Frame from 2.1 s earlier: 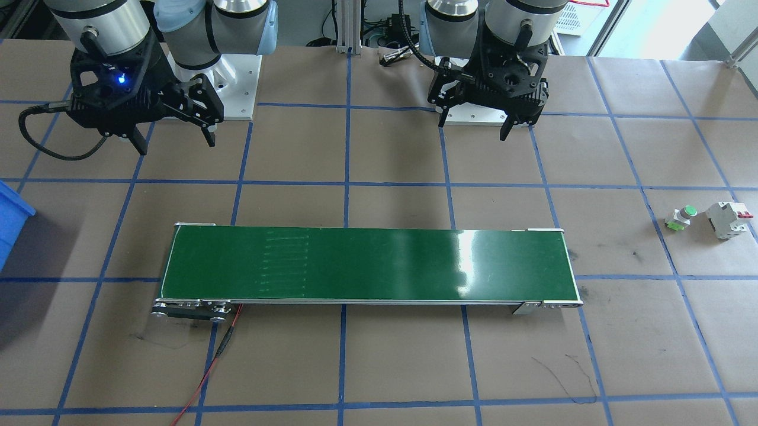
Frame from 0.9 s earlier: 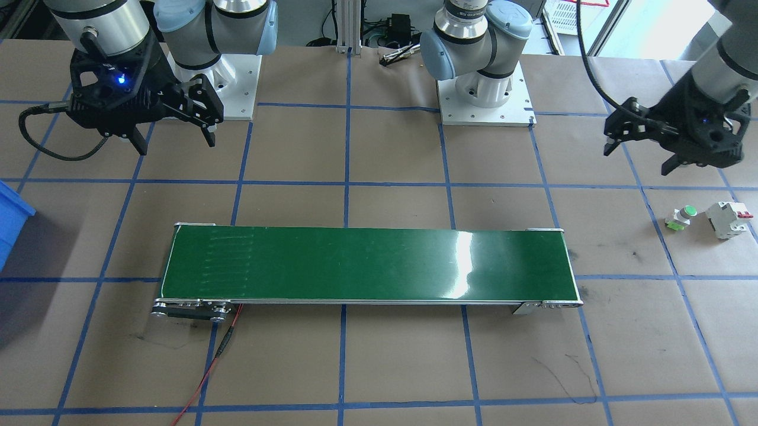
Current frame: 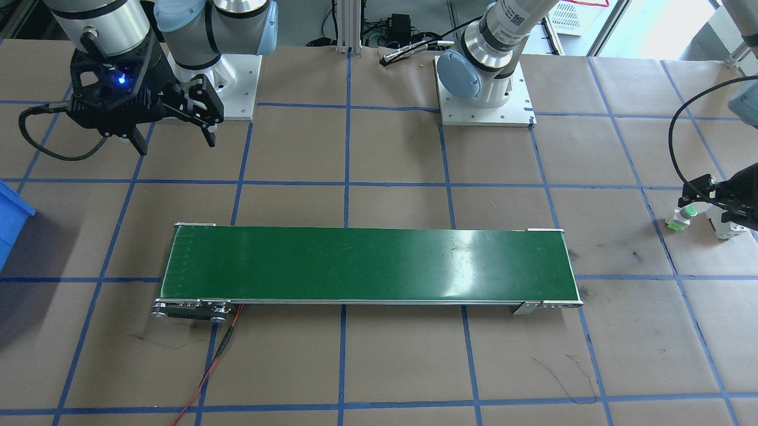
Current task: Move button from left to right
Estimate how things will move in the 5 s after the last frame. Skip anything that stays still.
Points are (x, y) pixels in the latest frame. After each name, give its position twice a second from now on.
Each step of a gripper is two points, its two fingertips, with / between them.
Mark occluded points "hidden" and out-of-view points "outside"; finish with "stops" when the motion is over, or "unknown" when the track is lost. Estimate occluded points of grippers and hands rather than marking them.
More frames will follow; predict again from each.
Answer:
green push button: (680, 219) (680, 219) (680, 219) (680, 219) (681, 219) (683, 218) (675, 200) (663, 180) (625, 203) (586, 226) (557, 244)
right gripper: (681, 207)/(725, 221) (674, 209)/(714, 224) (670, 209)/(706, 226) (668, 209)/(703, 227) (668, 208)/(700, 227) (674, 209)/(702, 226) (664, 192)/(692, 204) (649, 171)/(678, 178) (613, 195)/(642, 206) (577, 218)/(605, 234) (549, 236)/(577, 256)

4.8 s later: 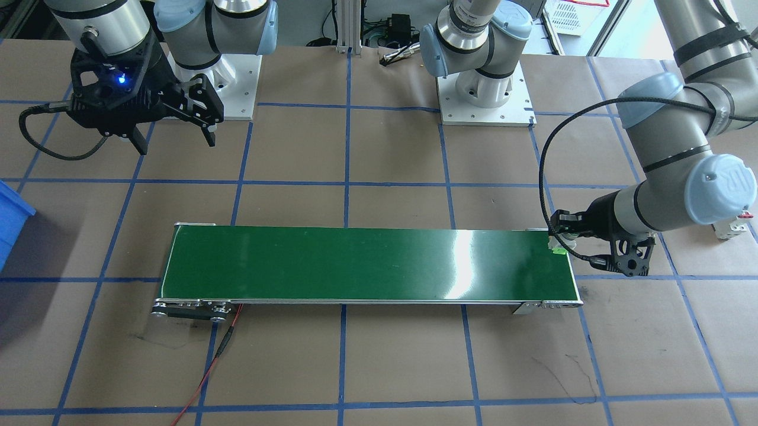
green push button: (560, 241) (550, 249) (535, 254) (506, 254) (478, 253) (452, 252) (425, 252) (395, 252) (367, 252) (341, 251) (318, 251)
left gripper: (143, 154)/(212, 146) (143, 154)/(212, 146) (143, 154)/(212, 146) (144, 155)/(212, 147) (145, 157)/(212, 149) (159, 186)/(219, 180) (170, 211)/(230, 204) (179, 233)/(243, 222) (186, 248)/(254, 236) (191, 249)/(258, 242) (208, 252)/(266, 246)
right gripper: (553, 234)/(580, 253) (542, 239)/(569, 261) (529, 235)/(559, 258) (514, 204)/(556, 221) (498, 174)/(552, 185) (483, 177)/(540, 188) (475, 179)/(534, 189) stops

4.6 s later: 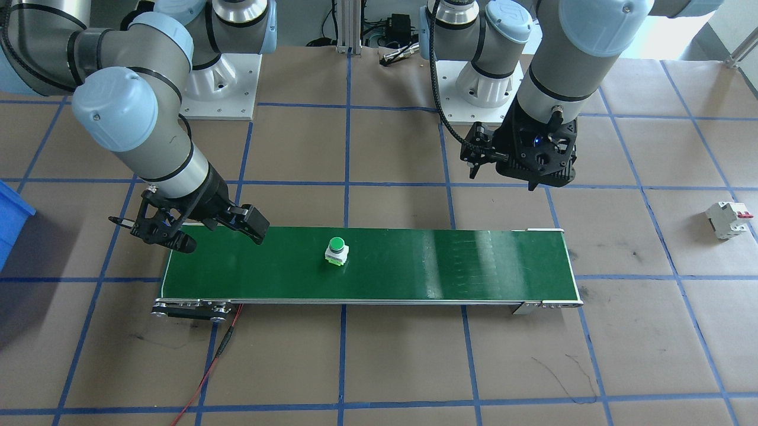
green push button: (336, 251) (313, 251) (290, 251) (266, 251) (200, 247) (133, 244) (69, 240) hidden hidden hidden hidden
left gripper: (192, 250)/(259, 243) (211, 253)/(268, 247) (231, 256)/(276, 252) (249, 259)/(283, 257) (182, 253)/(216, 251) (116, 246)/(149, 245) (52, 240)/(84, 239) outside outside outside outside

